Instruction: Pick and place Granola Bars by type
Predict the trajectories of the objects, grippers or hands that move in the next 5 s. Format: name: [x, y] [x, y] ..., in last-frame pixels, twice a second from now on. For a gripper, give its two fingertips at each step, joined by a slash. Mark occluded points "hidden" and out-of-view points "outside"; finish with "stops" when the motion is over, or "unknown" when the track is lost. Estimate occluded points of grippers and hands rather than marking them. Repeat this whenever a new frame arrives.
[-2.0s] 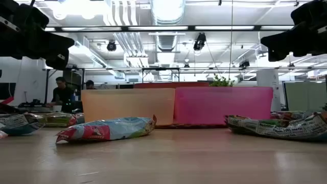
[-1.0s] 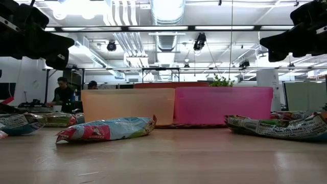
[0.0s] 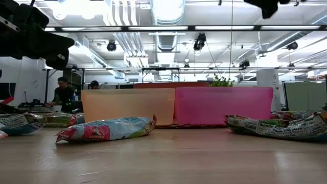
robot's right gripper: outside outside [232, 8]/[229, 14] [220, 25]/[219, 31] [217, 38]/[220, 46] [206, 35]/[215, 43] [220, 28]/[237, 41] [254, 41]/[268, 51] [270, 77]/[287, 86] [277, 107]/[294, 111] [284, 136]/[298, 137]

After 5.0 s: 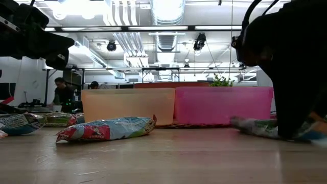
blue and orange granola bar: [284, 128] [281, 128] [278, 126] [277, 95] [276, 42] [263, 16] [230, 28] [202, 40] [196, 58] [191, 70] [190, 78]
robot's right gripper: [284, 136]/[298, 137] [289, 137]/[299, 137] [294, 136]/[296, 136] [301, 108]/[301, 108] [307, 33]/[307, 34] outside [241, 15]/[241, 16] [202, 43]/[202, 43] [194, 60]/[194, 60] [189, 72]/[189, 72] [188, 79]/[188, 79]

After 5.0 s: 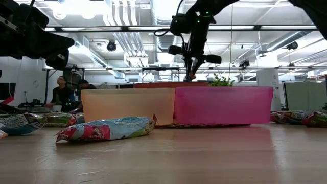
blue and orange granola bar: [190, 78] [193, 84] hidden hidden hidden hidden hidden hidden hidden hidden hidden
robot's right gripper: [188, 79]/[188, 79] [192, 85]/[192, 85] [194, 92]/[194, 92] [195, 98]/[195, 98] [194, 99]/[197, 98] [189, 94]/[194, 93] [178, 74]/[184, 74] [172, 60]/[179, 62] [172, 43]/[172, 49] [190, 44]/[183, 51] [218, 59]/[208, 58]

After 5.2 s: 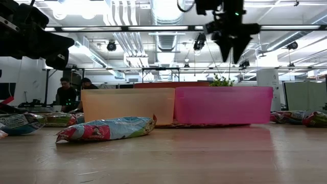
blue and orange granola bar: [274, 116] [274, 116] [274, 116] [274, 116] [274, 116] [274, 116] [274, 116] [274, 116] [274, 114] [273, 101] [273, 76]
robot's right gripper: [235, 64]/[225, 63] [269, 80]/[259, 77] [285, 94]/[273, 91] [284, 107]/[272, 102] [284, 112]/[272, 107] [285, 119]/[272, 113] [283, 121]/[270, 115] [280, 121]/[273, 118] [277, 120]/[276, 120] [275, 105]/[275, 105] [275, 77]/[275, 77]

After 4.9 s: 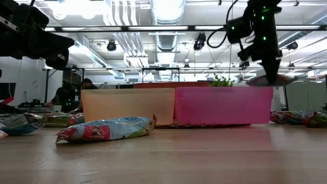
blue and orange granola bar: [272, 81] [276, 59] [252, 61] [208, 66] [179, 72] [174, 80] hidden hidden hidden hidden hidden
robot's right gripper: [272, 82]/[272, 82] [277, 61]/[277, 61] [257, 61]/[257, 61] [204, 68]/[205, 68] [177, 72]/[177, 72] [173, 83]/[173, 83] [177, 93]/[177, 93] [184, 100]/[184, 100] [187, 105]/[187, 105] [188, 106]/[188, 106] [186, 106]/[192, 105]

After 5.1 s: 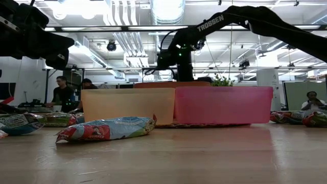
robot's right gripper: [185, 105]/[191, 104] [173, 87]/[179, 87] [160, 67]/[165, 69] [158, 55]/[161, 59] [216, 38]/[209, 48] outside/[305, 70] outside outside outside outside outside

